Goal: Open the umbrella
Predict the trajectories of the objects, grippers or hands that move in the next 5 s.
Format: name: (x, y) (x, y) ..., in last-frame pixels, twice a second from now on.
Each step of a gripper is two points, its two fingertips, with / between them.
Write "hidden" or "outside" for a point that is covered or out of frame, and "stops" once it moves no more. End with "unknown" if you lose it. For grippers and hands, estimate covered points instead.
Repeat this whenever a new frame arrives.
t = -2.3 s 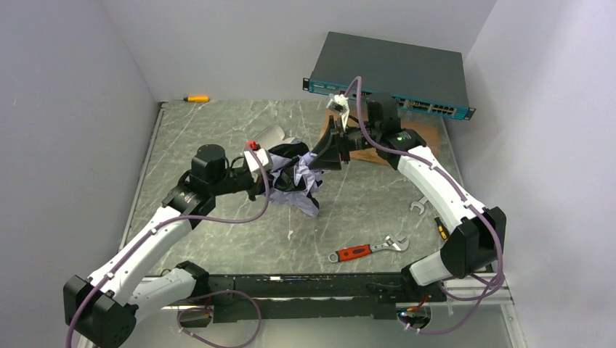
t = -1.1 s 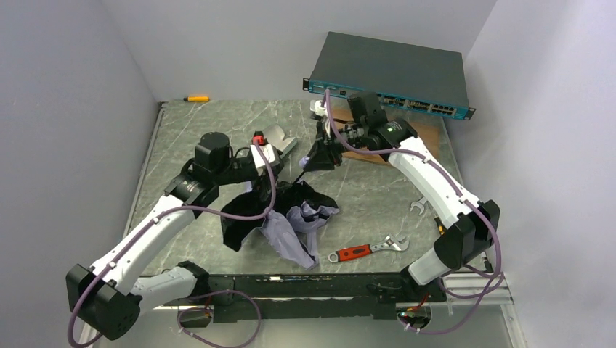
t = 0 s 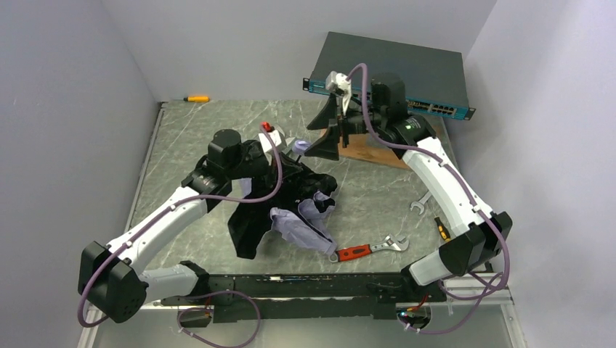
lavender and black umbrella: (284, 202) (288, 195) (290, 196) (286, 200) (289, 195) (295, 193) (291, 216) (287, 216) stops
robot's left gripper: (301, 167)/(301, 167) (303, 154)/(303, 154) (297, 148)/(303, 167) (289, 168)/(293, 181) (285, 189)/(287, 196) (278, 186)/(282, 201) (284, 130)/(291, 154) (302, 145)/(303, 148) (298, 150)/(298, 150) stops
robot's right gripper: (304, 152)/(306, 128) (297, 141)/(298, 125) (293, 132)/(293, 126) (293, 127)/(293, 121) (301, 103)/(301, 96) (316, 86)/(317, 79) (288, 130)/(288, 123) (285, 130)/(285, 122) (318, 171)/(323, 146) (303, 198)/(305, 179) (294, 200)/(296, 183)

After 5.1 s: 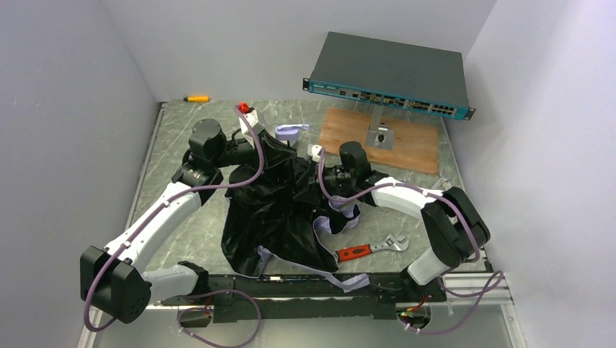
lavender and black umbrella: (285, 214) (284, 213) (284, 213) (284, 213) (284, 214) (285, 210) (284, 204) (280, 195) (276, 190) (273, 190) (268, 189)
robot's left gripper: (296, 153)/(296, 153) (290, 145)/(293, 154) (281, 117)/(289, 138) (289, 129)/(291, 137) (291, 165)/(292, 172) (288, 136)/(290, 143) (268, 76)/(271, 83) (270, 89)/(273, 97) (271, 87)/(274, 96) (221, 101)/(240, 123) (264, 152)/(270, 168)
robot's right gripper: (293, 198)/(295, 185) (291, 194)/(292, 192) (291, 195)/(291, 192) (292, 196)/(292, 193) (293, 197)/(293, 194) (295, 195)/(294, 192) (292, 187)/(292, 184) (286, 186)/(287, 168) (272, 158)/(272, 155) (273, 140)/(273, 139) (272, 128)/(272, 128)

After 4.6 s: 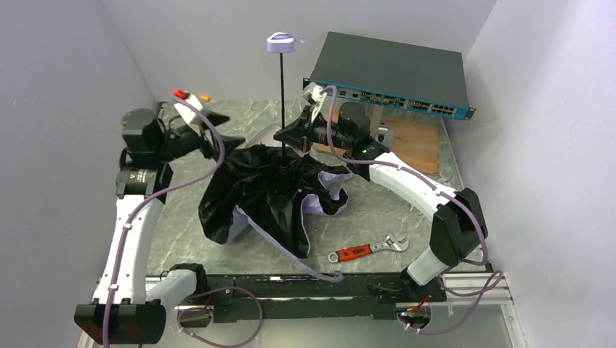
lavender and black umbrella: (272, 190) (267, 189) (263, 189) (260, 192) (250, 181) (241, 173) (232, 168) (228, 170) (237, 183) (245, 185) (251, 181)
robot's left gripper: (230, 118)/(245, 138) (270, 154)/(274, 167) (275, 149)/(279, 159) (276, 156)/(279, 161) (271, 151)/(275, 158) (265, 147)/(269, 154) (259, 160)/(265, 172) (253, 138)/(265, 165) (248, 154)/(257, 181) (229, 186)/(237, 207) (219, 174)/(233, 199)
robot's right gripper: (274, 135)/(274, 134) (271, 126)/(271, 125) (265, 126)/(266, 125) (265, 131)/(266, 130) (269, 124)/(269, 124) (270, 121)/(270, 120) (268, 112)/(269, 111) (264, 110)/(264, 109) (259, 136)/(259, 135) (264, 137)/(265, 136) (269, 134)/(269, 133)

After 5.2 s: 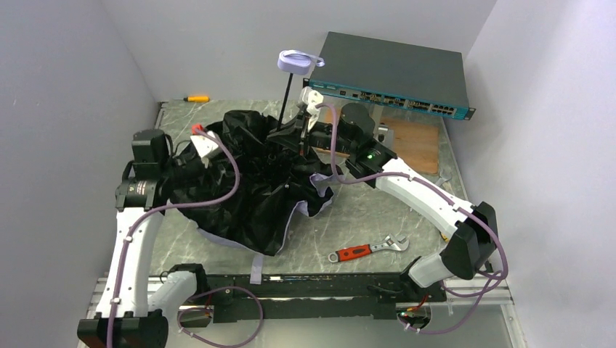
lavender and black umbrella: (253, 180) (246, 185) (243, 181) (255, 191) (259, 200) (263, 202) (259, 197) (260, 191) (263, 187) (264, 184) (264, 179)
robot's left gripper: (227, 149)/(241, 174) (256, 142)/(261, 147) (246, 144)/(253, 146) (241, 128)/(254, 148) (270, 117)/(277, 142) (277, 121)/(277, 121) (257, 110)/(257, 110) (245, 106)/(245, 106) (263, 121)/(264, 121) (262, 107)/(262, 107) (252, 84)/(252, 84)
robot's right gripper: (268, 135)/(268, 134) (264, 137)/(265, 136) (264, 138)/(264, 137) (268, 150)/(268, 148) (264, 161)/(264, 160) (276, 178)/(279, 158) (293, 197)/(292, 180) (314, 201)/(312, 183) (294, 156)/(295, 142) (273, 174)/(273, 173) (276, 190)/(275, 177)

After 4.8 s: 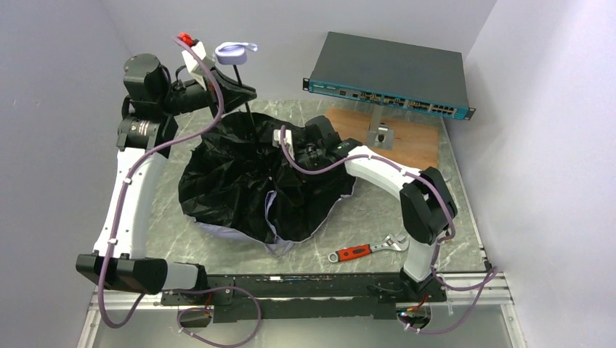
lavender and black umbrella: (263, 179) (265, 178) (267, 178) (268, 180) (271, 185) (270, 182) (261, 179) (258, 181) (253, 181) (243, 180) (219, 168)
robot's left gripper: (256, 92)/(256, 93) (253, 85)/(253, 85) (257, 93)/(258, 93) (258, 91)/(258, 91) (248, 79)/(248, 79) (242, 77)/(242, 77) (250, 101)/(250, 101) (255, 95)/(255, 95) (203, 97)/(219, 113) (246, 124)/(253, 135) (240, 123)/(244, 128)
robot's right gripper: (276, 186)/(275, 179) (284, 194)/(282, 182) (274, 151)/(274, 146) (269, 169)/(269, 168) (275, 187)/(275, 182) (282, 186)/(280, 175) (264, 133)/(266, 109) (238, 142)/(240, 124) (242, 117)/(243, 116) (241, 103)/(242, 102) (241, 98)/(241, 97)

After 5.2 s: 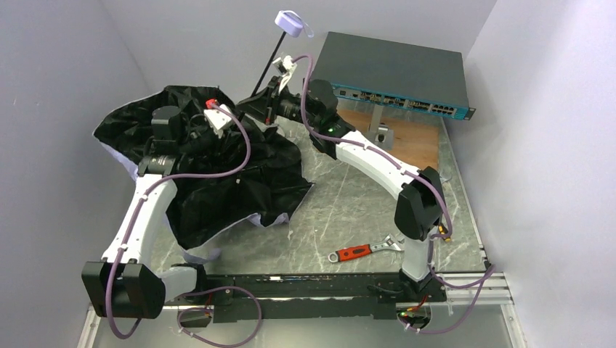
lavender and black umbrella: (208, 162) (209, 160) (195, 139) (161, 113) (137, 88) (162, 87) (172, 87) (175, 86) (176, 86) (180, 83) (169, 77)
robot's left gripper: (233, 126)/(238, 133) (231, 126)/(237, 136) (226, 112)/(230, 118) (195, 93)/(196, 93) (183, 88)/(183, 88) (204, 99)/(204, 99) (212, 103)/(212, 103) (214, 102)/(214, 102) (216, 101)/(216, 101) (211, 93)/(211, 93) (193, 81)/(191, 87)
robot's right gripper: (238, 102)/(239, 101) (237, 103)/(238, 102) (236, 88)/(237, 87) (266, 80)/(272, 55) (308, 108)/(320, 97) (306, 113)/(314, 93) (281, 161)/(287, 139) (282, 167)/(288, 145) (284, 166)/(290, 149) (290, 163)/(290, 162) (292, 153)/(292, 152)

